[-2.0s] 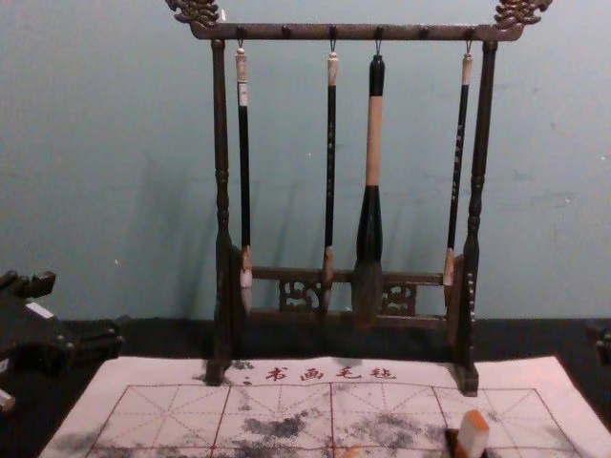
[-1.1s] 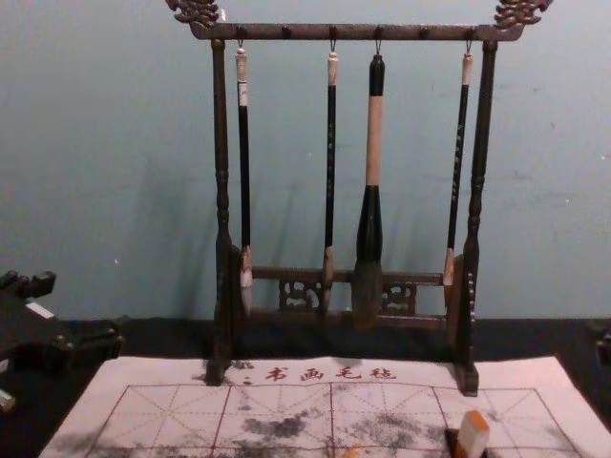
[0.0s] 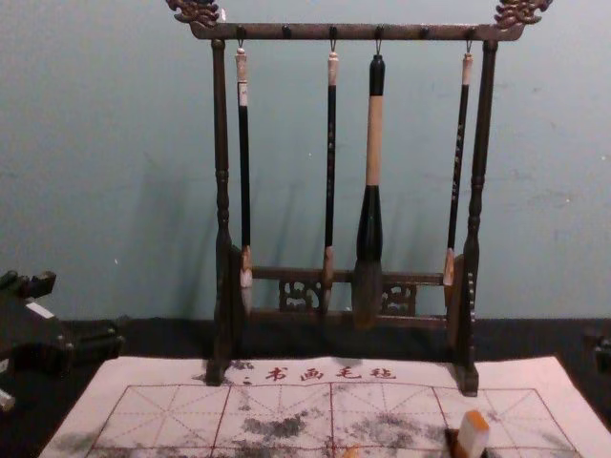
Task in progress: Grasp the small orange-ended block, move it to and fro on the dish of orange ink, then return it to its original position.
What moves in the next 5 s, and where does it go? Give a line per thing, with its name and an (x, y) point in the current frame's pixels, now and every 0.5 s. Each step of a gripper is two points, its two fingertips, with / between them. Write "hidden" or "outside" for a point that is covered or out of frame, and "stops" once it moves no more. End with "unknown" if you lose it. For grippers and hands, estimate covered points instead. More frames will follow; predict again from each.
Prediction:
small orange-ended block: (469, 450) (469, 450) (469, 450) (469, 450) (469, 450) (469, 450) (470, 450) (475, 445) (480, 412) (474, 352) (399, 360)
robot's right gripper: (590, 335)/outside (545, 452)/(607, 399) outside/(532, 423) (427, 442)/(498, 397) (428, 437)/(499, 393) (432, 433)/(492, 396) (452, 422)/(476, 407) (461, 418)/(472, 412) (465, 378)/(476, 372) (470, 307)/(480, 301) (374, 327)/(382, 319)

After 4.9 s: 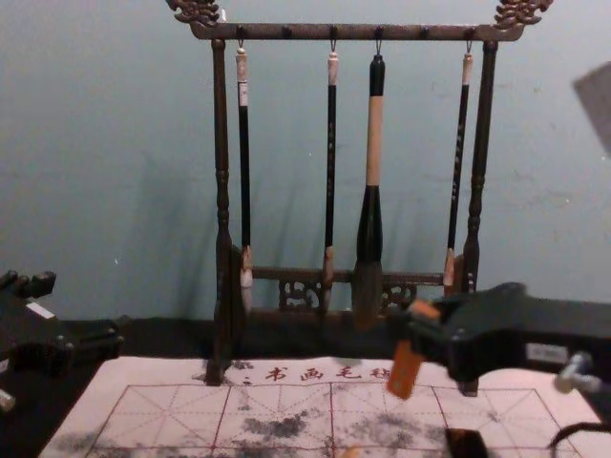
small orange-ended block: (411, 350) (351, 400) (338, 423) (336, 436) (342, 443) (347, 448) (352, 454) (352, 456) (333, 456) (316, 456) (321, 447)
robot's right gripper: (394, 318)/(403, 311) (331, 371)/(339, 362) (315, 401)/(323, 392) (312, 412)/(320, 403) (321, 419)/(329, 410) (333, 422)/(341, 413) (342, 434)/(349, 424) (331, 447)/(339, 437) (309, 455)/(317, 444) (290, 451)/(298, 440) (297, 423)/(306, 414)

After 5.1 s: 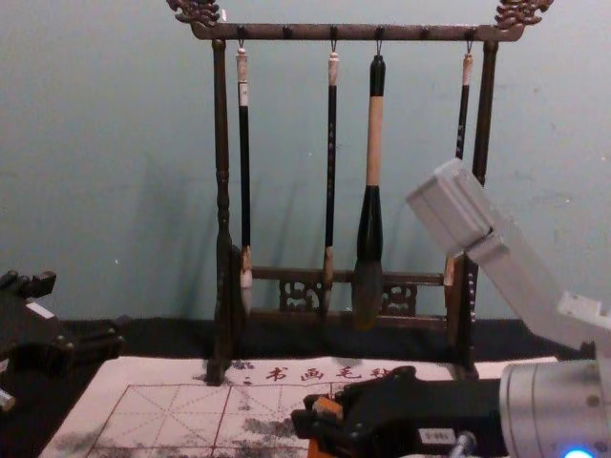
small orange-ended block: (323, 444) (353, 441) (369, 455) (352, 456) (330, 456) (315, 456) (327, 448) (340, 446) (352, 446) (365, 451) (365, 456)
robot's right gripper: (302, 419)/(310, 410) (334, 416)/(342, 407) (351, 442)/(358, 432) outside/(335, 452) outside/(306, 448) (289, 444)/(298, 434) (308, 425)/(316, 416) (322, 420)/(330, 411) (335, 421)/(343, 412) (346, 423)/(354, 414) (345, 444)/(353, 434)

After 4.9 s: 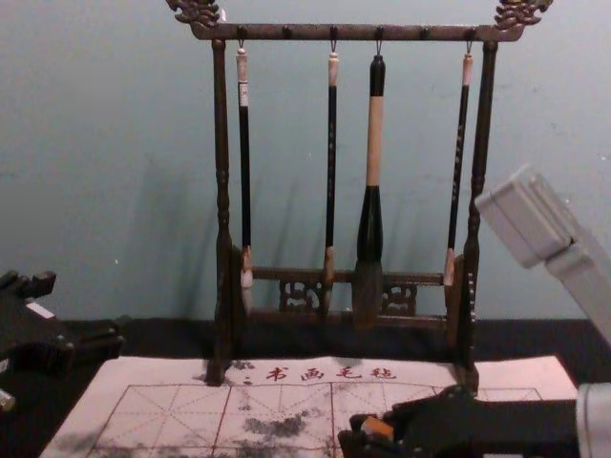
small orange-ended block: (369, 456) (347, 456) (325, 456) (324, 455) (346, 447) (363, 448) (361, 455) (351, 454) (344, 447) (337, 440) (382, 397)
robot's right gripper: (348, 440)/(356, 430) (322, 448)/(330, 437) (301, 445)/(309, 435) (300, 429)/(308, 420) (324, 417)/(332, 409) (348, 421)/(357, 413) (345, 440)/(353, 430) (313, 450)/(322, 440) (300, 435)/(309, 426) (317, 414)/(325, 405) (323, 398)/(332, 390)

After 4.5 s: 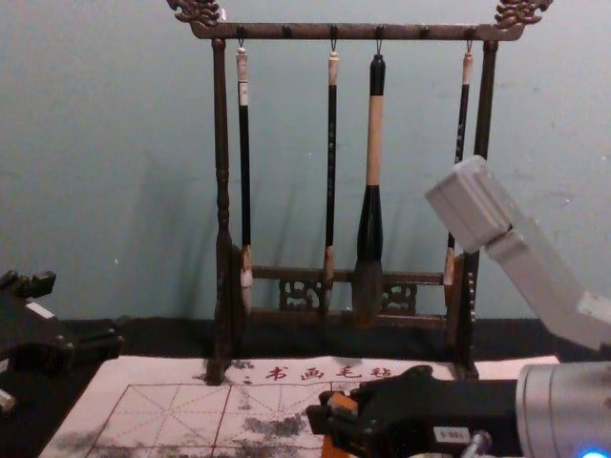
small orange-ended block: (337, 440) (382, 397) (427, 354) (475, 350) (492, 389) (484, 397) (477, 403) (476, 415) (475, 428) (474, 441) (473, 445)
robot's right gripper: (317, 414)/(325, 405) (323, 398)/(332, 390) (377, 315)/(385, 308) (463, 323)/(471, 316) (474, 355)/(483, 349) (468, 363)/(477, 357) (460, 368)/(469, 363) (462, 376)/(471, 371) (463, 390)/(472, 385) (457, 411)/(466, 405) (459, 415)/(468, 410)

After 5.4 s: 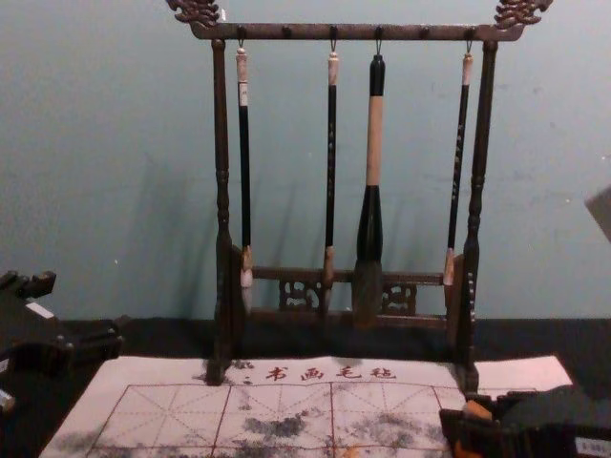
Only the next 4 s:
robot's right gripper: (451, 417)/(470, 406) (433, 425)/(483, 396) (426, 403)/(489, 368) (507, 303)/(584, 278) (526, 358)/(604, 329) (527, 354)/(604, 325) stops

